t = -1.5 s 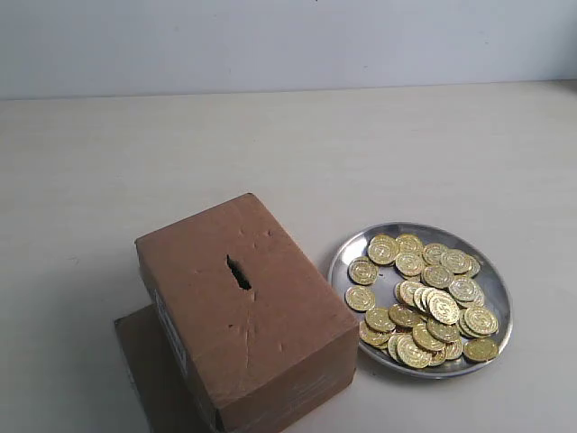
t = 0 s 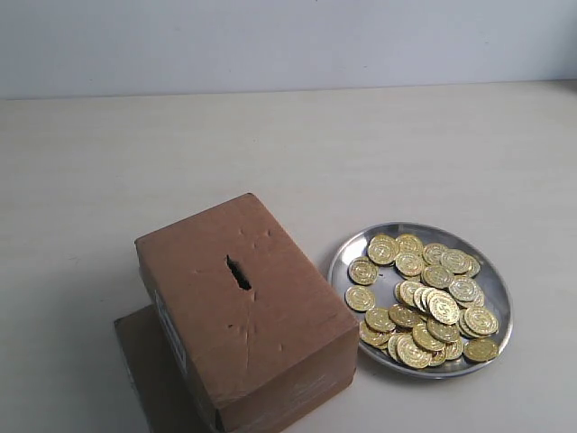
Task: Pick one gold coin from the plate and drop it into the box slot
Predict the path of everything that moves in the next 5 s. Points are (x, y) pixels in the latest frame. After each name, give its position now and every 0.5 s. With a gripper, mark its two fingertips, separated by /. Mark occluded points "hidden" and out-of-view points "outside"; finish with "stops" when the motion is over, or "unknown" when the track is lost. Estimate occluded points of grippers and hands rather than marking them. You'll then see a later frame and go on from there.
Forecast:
gold coin: (437, 276) (437, 276) (437, 276) (437, 276) (437, 276) (437, 276) (437, 276) (437, 276) (434, 273) (411, 274) (348, 255)
robot's left gripper: outside outside (100, 300)/(100, 301) (113, 317)/(112, 318) (113, 317)/(112, 317) (113, 309)/(113, 310) (113, 309)/(113, 310) (117, 309)/(117, 309) (117, 306)/(117, 307) (118, 307)/(118, 308) (159, 317)/(135, 403)
robot's right gripper: outside outside (455, 231)/(455, 231) (413, 258)/(448, 238) (421, 275)/(464, 252) (425, 284)/(462, 262) (420, 283)/(456, 262) (423, 284)/(451, 269) (422, 287)/(448, 270) (394, 287)/(417, 270) (319, 263)/(334, 246)

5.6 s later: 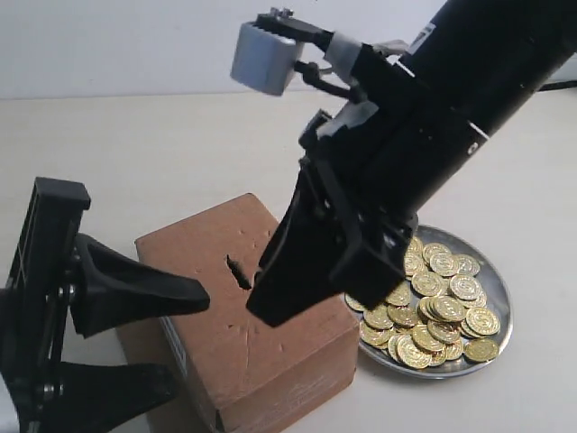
gold coin: (263, 281) (265, 390) (262, 420) hidden hidden hidden hidden hidden hidden (263, 399) (222, 317)
robot's left gripper: (202, 298)/(173, 379) (199, 341)/(171, 430) (254, 384)/outside (285, 386)/outside (281, 402)/(260, 427) (276, 422)/outside (275, 425)/outside (274, 426)/outside outside (264, 348)/(262, 351) (202, 277)/(201, 279)
robot's right gripper: (260, 315)/(270, 275) outside/(263, 394) outside/(262, 395) outside/(257, 398) outside/(257, 398) outside/(260, 399) outside/(260, 400) outside/(257, 402) outside/(259, 410) (386, 171)/(404, 133) outside

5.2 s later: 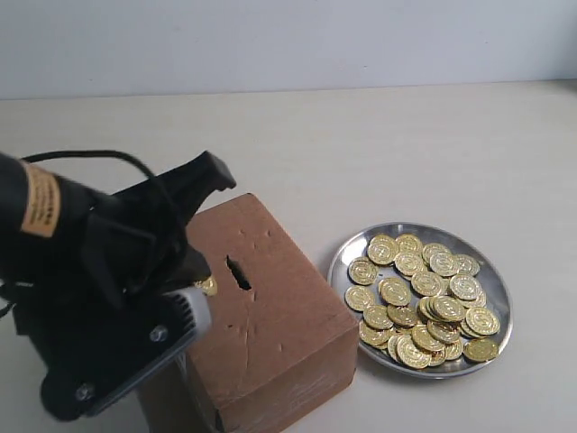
robot's left gripper: (199, 270)/(197, 271) (245, 251)/(243, 253) (238, 259)/(236, 261) (229, 258)/(227, 259) (230, 257)/(228, 259) (246, 234)/(212, 261) (99, 219)/(99, 220) (47, 258)/(47, 258) (15, 293)/(15, 293) stops
robot's right gripper: outside outside outside outside outside outside (561, 99)/(562, 99) (550, 242)/(550, 242) outside outside (566, 272)/(566, 272)

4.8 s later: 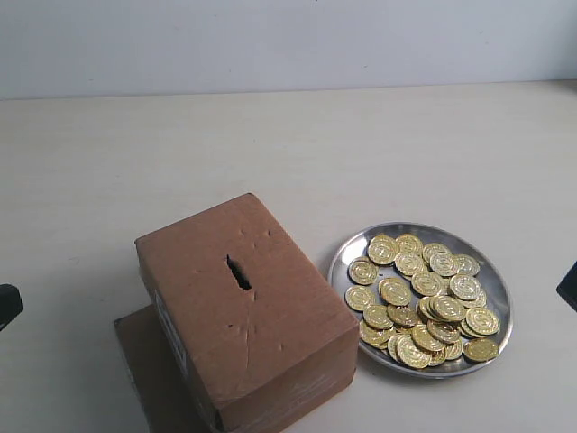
robot's left gripper: (16, 293)/(16, 293) outside outside stops
robot's right gripper: (566, 272)/(566, 272) (569, 269)/(569, 269) outside outside outside outside outside outside outside stops

